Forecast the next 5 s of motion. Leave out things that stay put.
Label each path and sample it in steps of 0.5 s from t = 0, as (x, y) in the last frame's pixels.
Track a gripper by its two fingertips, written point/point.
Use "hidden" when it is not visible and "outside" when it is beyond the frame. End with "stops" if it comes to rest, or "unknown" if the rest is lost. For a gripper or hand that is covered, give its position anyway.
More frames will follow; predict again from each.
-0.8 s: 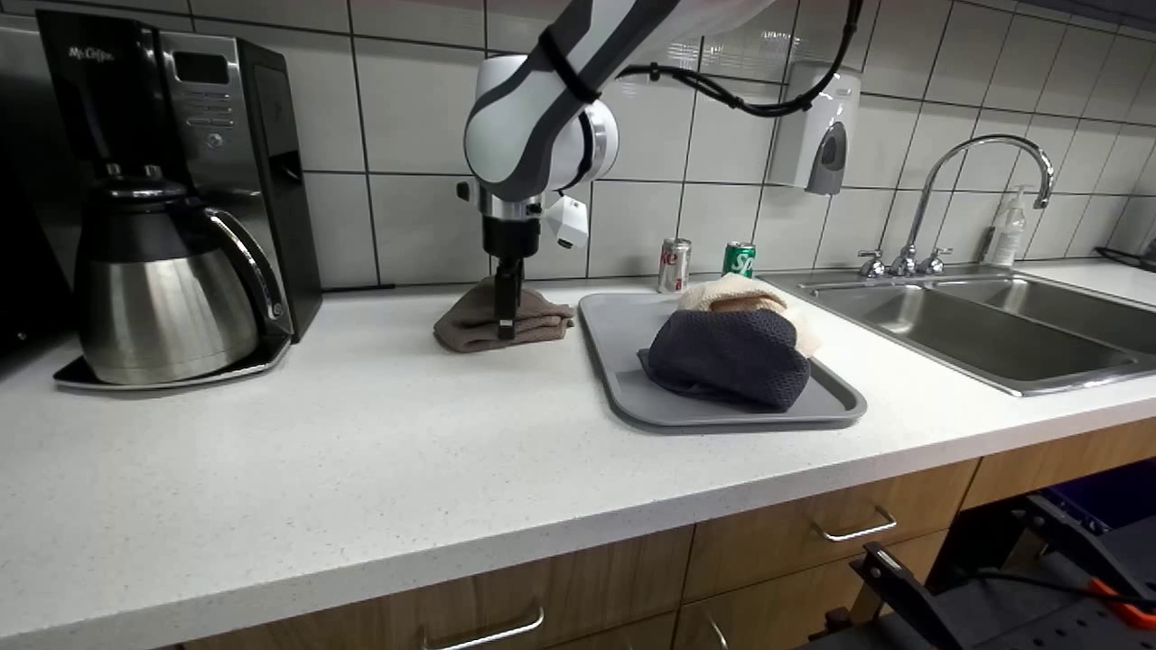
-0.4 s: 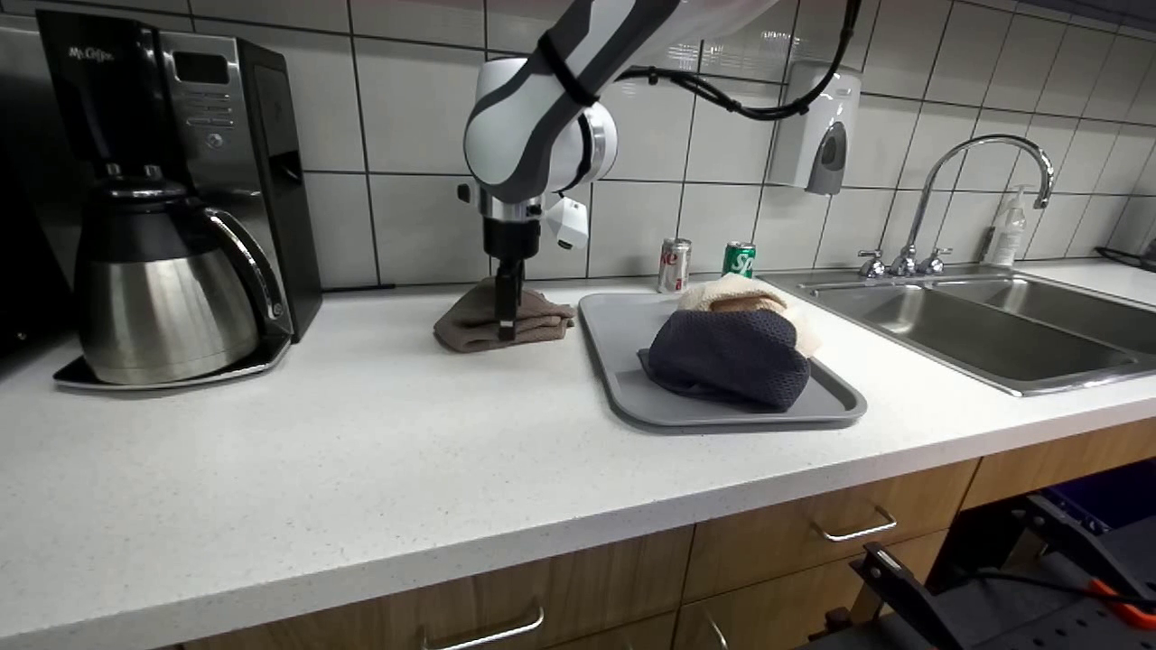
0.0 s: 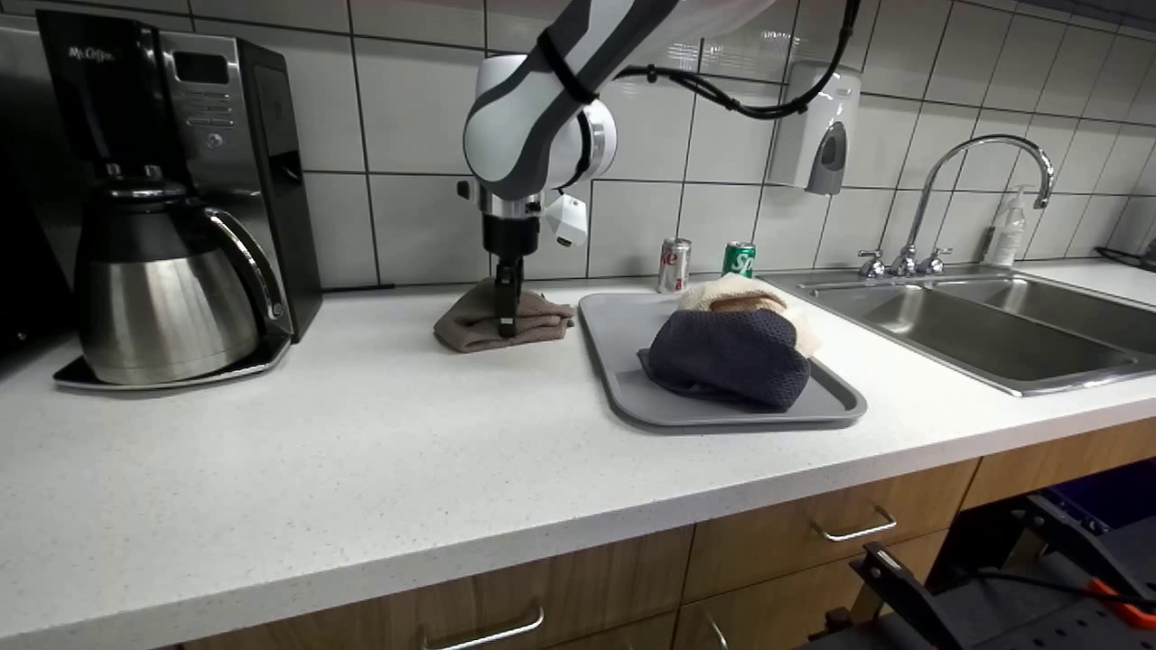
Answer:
brown cloth: (502, 318) (502, 318) (506, 314) (502, 306) (493, 295) (505, 285) (531, 274) (559, 265) (587, 259) (612, 272) (635, 283)
gripper: (511, 315)/(509, 335) (510, 325)/(510, 329) (513, 320)/(512, 323) (511, 297)/(511, 299) (495, 282)/(494, 285) (502, 277)/(501, 280) (537, 260)/(535, 262) (566, 249)/(564, 252) (592, 241)/(589, 243) (613, 253)/(611, 255) (642, 265)/(639, 267)

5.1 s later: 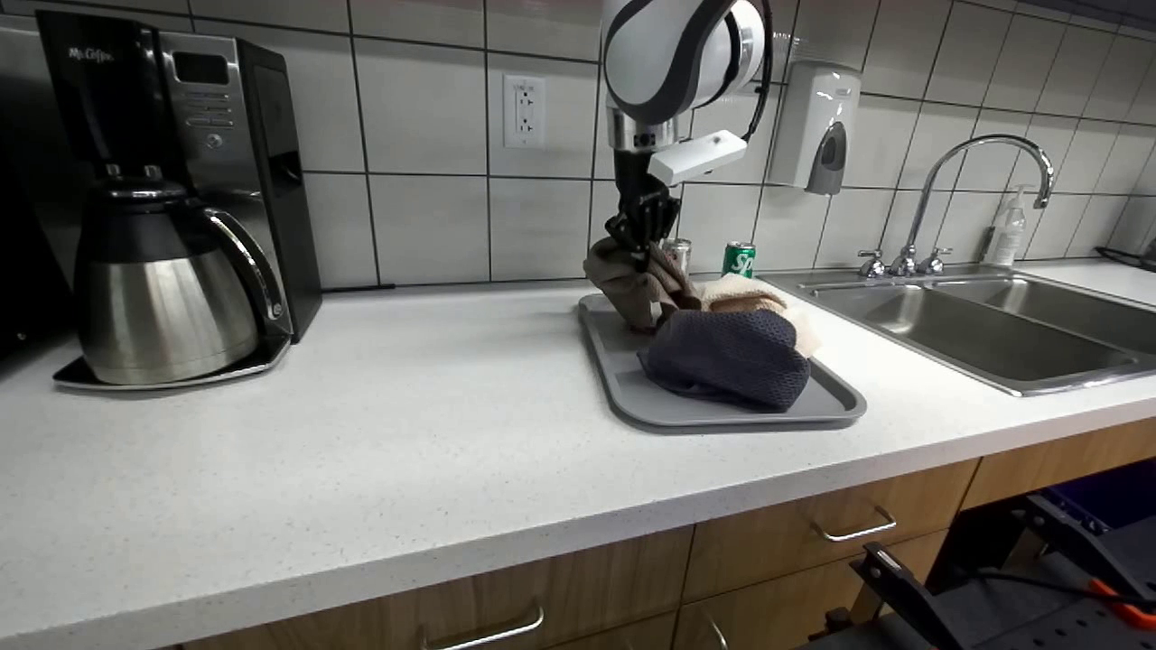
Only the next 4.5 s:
brown cloth: (641, 285) (651, 297) (652, 306) (642, 312) stops
gripper: (647, 269)/(644, 271) (663, 286)/(659, 288) (671, 301)/(660, 305) (681, 292)/(647, 306) (674, 279)/(631, 297) (664, 274)/(618, 292) (685, 259)/(635, 279) (728, 258)/(680, 279) (768, 255)/(723, 273) (795, 259)/(755, 274)

